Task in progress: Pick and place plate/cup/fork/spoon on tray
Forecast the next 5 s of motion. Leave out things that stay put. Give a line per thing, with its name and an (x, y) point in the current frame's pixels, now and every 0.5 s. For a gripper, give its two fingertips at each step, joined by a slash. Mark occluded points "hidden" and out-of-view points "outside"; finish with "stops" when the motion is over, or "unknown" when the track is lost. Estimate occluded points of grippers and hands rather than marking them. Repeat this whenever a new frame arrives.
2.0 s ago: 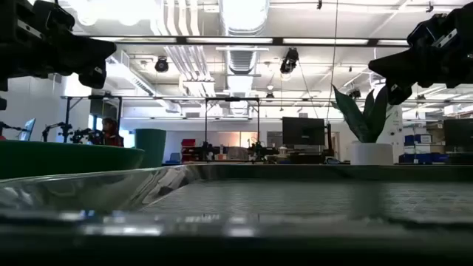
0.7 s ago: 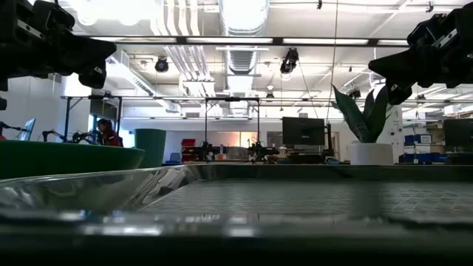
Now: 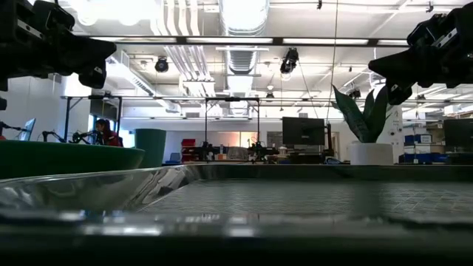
robot's left gripper: (115, 54)/(115, 54) (115, 54)/(115, 54) (116, 54)/(116, 54) outside outside outside (139, 7)/(143, 1) (149, 38)/(154, 36) (156, 86)/(162, 84) (157, 129)/(162, 129) (156, 133)/(161, 134)
robot's right gripper: (373, 73)/(373, 73) (372, 62)/(372, 63) (373, 27)/(373, 27) (370, 32)/(370, 32) (373, 22)/(373, 22) (372, 18)/(372, 18) stops

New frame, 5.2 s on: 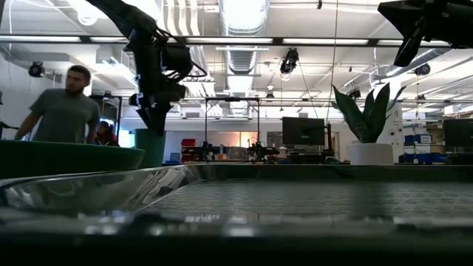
robot's left gripper: (154, 133)/(159, 134) (154, 133)/(159, 134) (159, 127)/(164, 129) (172, 100)/(178, 100) (165, 81)/(171, 80) (162, 84)/(168, 83) (161, 85)/(167, 83) (146, 91)/(151, 88) (123, 89)/(126, 79) (47, 134)/(50, 129) (60, 152)/(63, 145)

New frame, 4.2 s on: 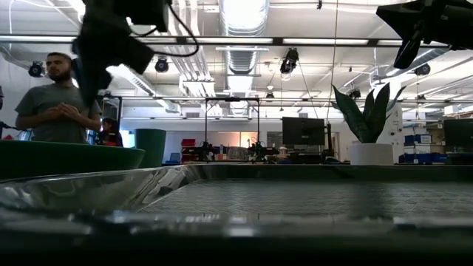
green plate: (41, 165) (41, 165) (41, 165) (41, 165) (43, 164) (56, 161) (118, 128) (276, 30) (350, 56) (365, 109) (378, 152)
dark glossy tray: (273, 208) (273, 208) (273, 208) (273, 208) (273, 208) (291, 208) (359, 208) stops
robot's left gripper: (87, 106)/(90, 97) (54, 145)/(58, 137) (76, 141)/(79, 133) (67, 143)/(68, 139) (44, 163)/(45, 159) (12, 183)/(12, 182) (117, 123)/(117, 123) (210, 101)/(210, 100) (293, 109)/(293, 109) (309, 130)/(309, 130) (292, 149)/(292, 149)

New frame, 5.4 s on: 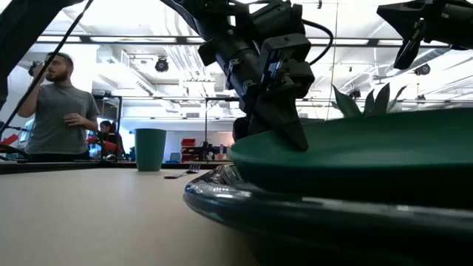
green plate: (384, 158) (387, 164) (388, 167) (388, 166) (388, 166) (388, 166) (388, 166) (387, 166) (366, 165) (329, 163) (314, 163)
dark glossy tray: (359, 208) (359, 208) (359, 208) (359, 208) (359, 208) (359, 208) (359, 208) (357, 209) (315, 212) (254, 215) (244, 214)
robot's left gripper: (299, 148)/(300, 146) (300, 151)/(303, 147) (298, 136)/(301, 132) (261, 27)/(261, 27) (216, 4)/(216, 4) (207, 3)/(207, 3) (205, 7)/(205, 7) (204, 5)/(204, 5) (201, 2)/(201, 2) (199, 3)/(199, 3) (192, 17)/(192, 17)
robot's right gripper: (372, 18)/(372, 18) (372, 18)/(372, 18) (372, 17)/(372, 17) (363, 52)/(363, 52) (370, 61)/(370, 61) (420, 105)/(420, 105) (458, 136)/(458, 136) outside (461, 197)/(461, 197) (362, 182)/(362, 182) (363, 126)/(363, 126)

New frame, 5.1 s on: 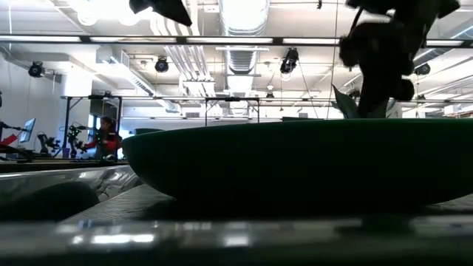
green plate: (314, 163) (314, 163) (314, 163) (311, 163) (244, 159) (200, 157) (200, 157) (195, 157) (185, 157) (176, 157) (168, 157)
robot's left gripper: (189, 23)/(189, 23) (168, 90)/(168, 90) (171, 145)/(171, 145) (151, 161)/(151, 161) (121, 177)/(121, 177) (161, 118)/(161, 118) (170, 38)/(170, 38) stops
robot's right gripper: (356, 109)/(357, 109) (354, 67)/(354, 68) (355, 62)/(355, 62) (354, 61)/(355, 61) (354, 61)/(354, 61) (361, 74)/(361, 74) (343, 135)/(343, 135) (330, 173)/(330, 173) (330, 164)/(330, 164) (327, 157)/(327, 157) (335, 177)/(335, 177)

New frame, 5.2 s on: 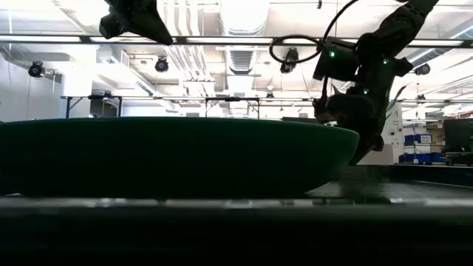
green cup: hidden hidden hidden hidden hidden hidden (165, 109) (201, 52) (271, 56) (301, 86) (315, 95)
robot's left gripper: (171, 42)/(171, 42) (158, 59)/(158, 59) (152, 94)/(158, 96) (150, 122)/(156, 125) (147, 133)/(153, 136) (144, 152)/(145, 152) (171, 107)/(171, 107) (211, 47)/(211, 47) (283, 47)/(283, 47) (301, 84)/(301, 84) (319, 92)/(319, 92)
robot's right gripper: (336, 171)/(336, 171) (307, 102)/(307, 103) outside outside outside outside outside outside outside outside outside

